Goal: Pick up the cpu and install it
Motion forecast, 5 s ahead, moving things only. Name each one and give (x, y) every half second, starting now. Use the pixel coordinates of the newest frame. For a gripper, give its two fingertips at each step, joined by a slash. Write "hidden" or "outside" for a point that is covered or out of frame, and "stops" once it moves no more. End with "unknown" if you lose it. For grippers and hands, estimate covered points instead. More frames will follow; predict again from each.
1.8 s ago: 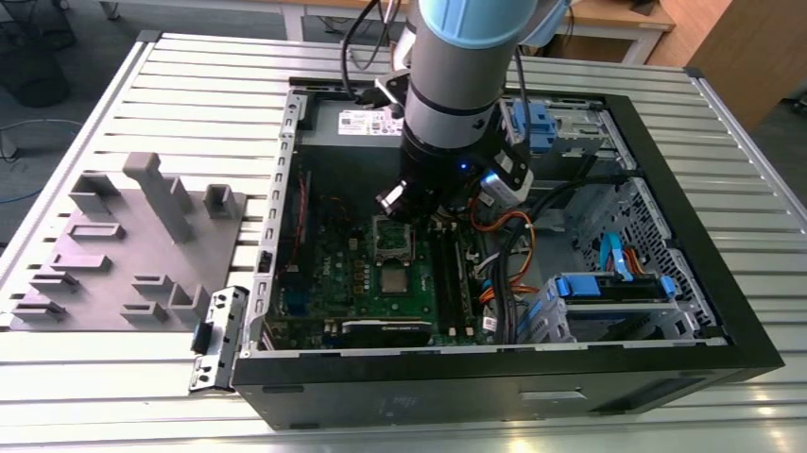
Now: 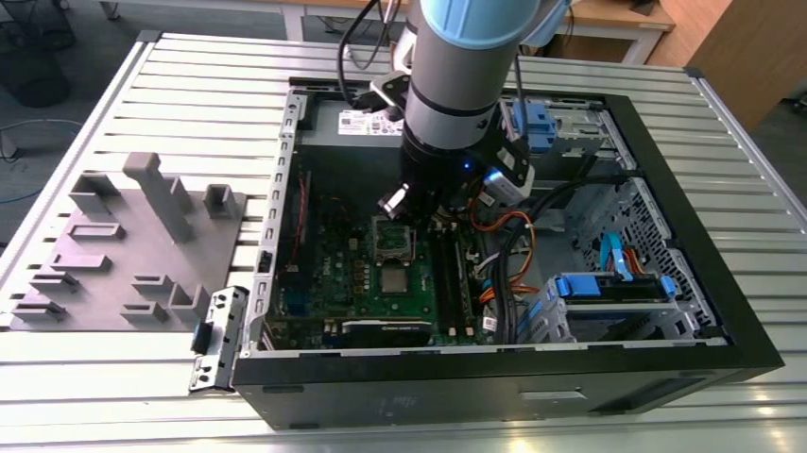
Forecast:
gripper: (422, 230)/(422, 230) (422, 230)/(422, 230) (422, 230)/(422, 231) (422, 233)/(422, 233) (423, 235)/(422, 235) (423, 238)/(423, 238) (423, 240)/(423, 241) (423, 242)/(423, 242) stops

